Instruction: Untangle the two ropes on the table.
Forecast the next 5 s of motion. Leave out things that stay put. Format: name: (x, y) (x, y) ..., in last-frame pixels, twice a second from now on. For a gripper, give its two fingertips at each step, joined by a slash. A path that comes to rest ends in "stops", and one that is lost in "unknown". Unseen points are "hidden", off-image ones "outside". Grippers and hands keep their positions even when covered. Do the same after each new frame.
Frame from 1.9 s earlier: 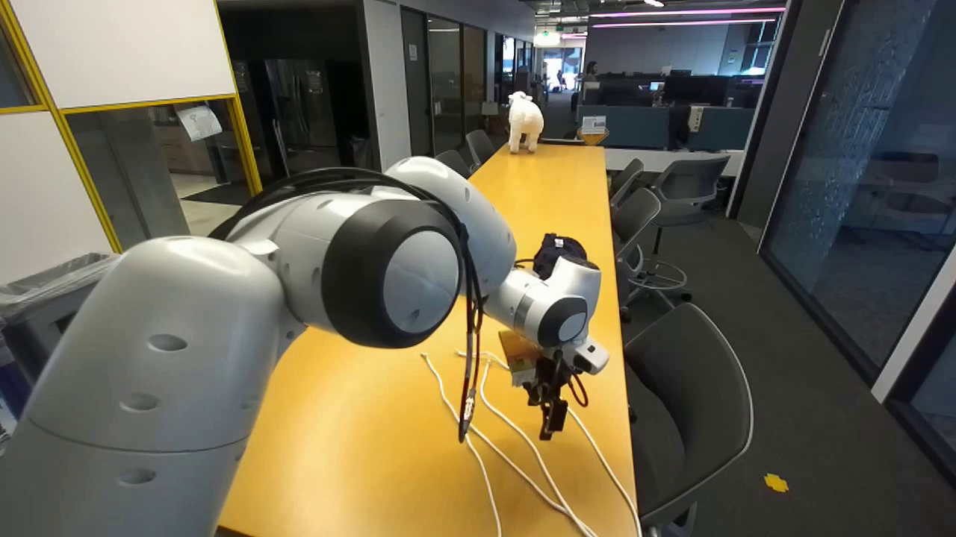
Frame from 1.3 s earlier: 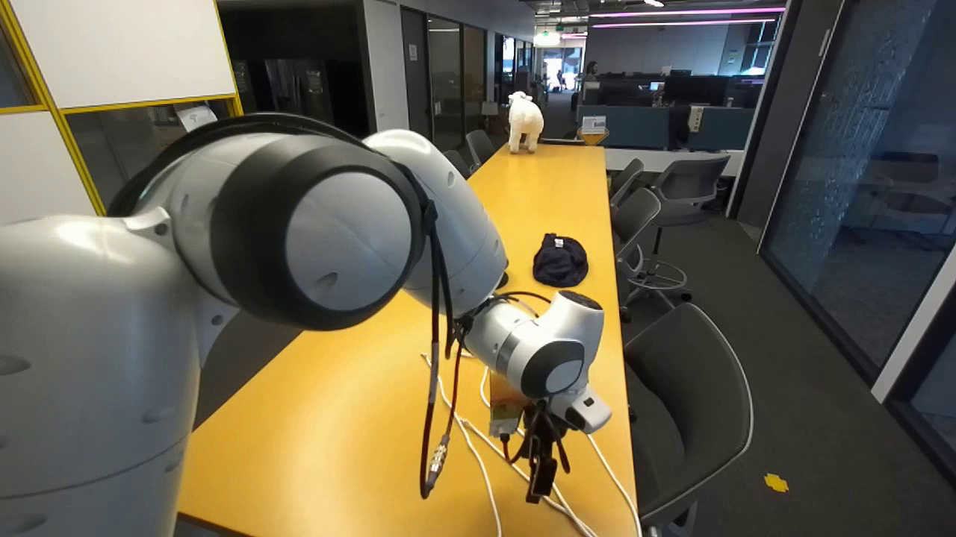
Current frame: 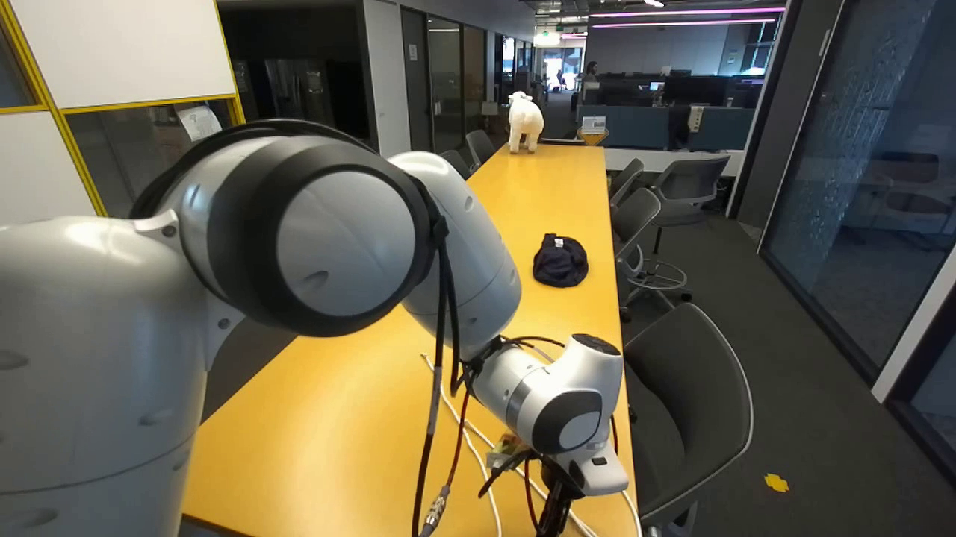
gripper: outside/(559, 522) outside outside outside/(603, 533) outside/(616, 521) outside/(614, 520) outside/(621, 514) outside/(621, 514) outside/(620, 516) outside/(619, 513) outside/(618, 508)

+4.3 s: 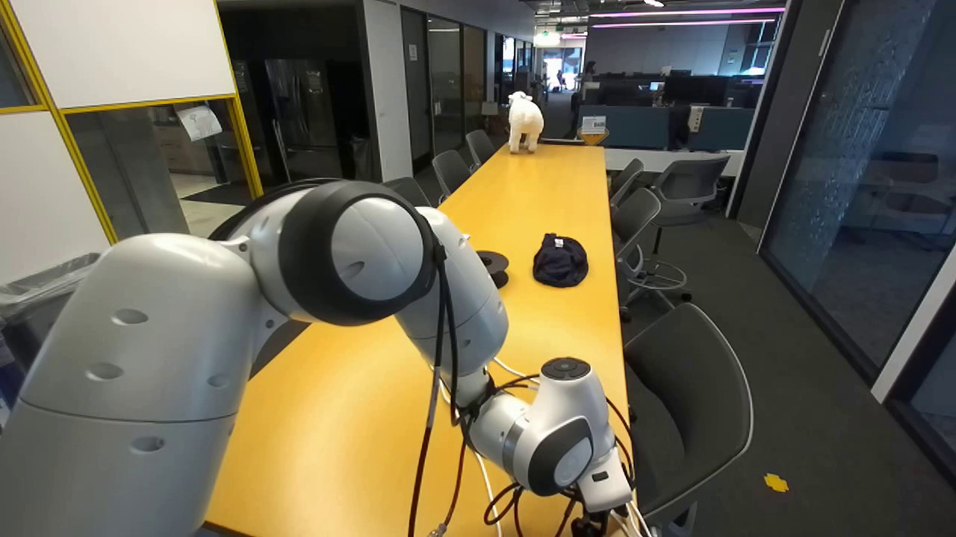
gripper: outside/(620, 515) outside/(618, 506) outside/(618, 509) outside/(605, 511) outside/(568, 525) outside/(549, 518) (556, 528)/(569, 486) (590, 522)/(605, 480) (598, 529)/(613, 488) (607, 530)/(622, 492) outside/(620, 503)

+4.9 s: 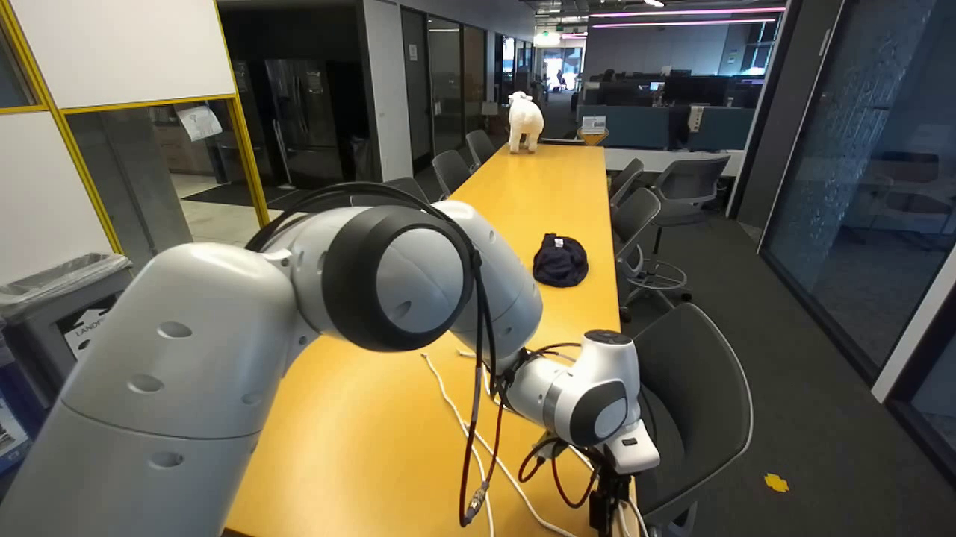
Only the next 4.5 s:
gripper: outside/(622, 501) outside/(611, 505) outside/(592, 505) outside/(577, 505) (571, 530)/(574, 492) (555, 480)/(543, 442) (497, 451)/(471, 418) (439, 410)/(402, 390) (426, 384)/(379, 363) (427, 393)/(376, 368)

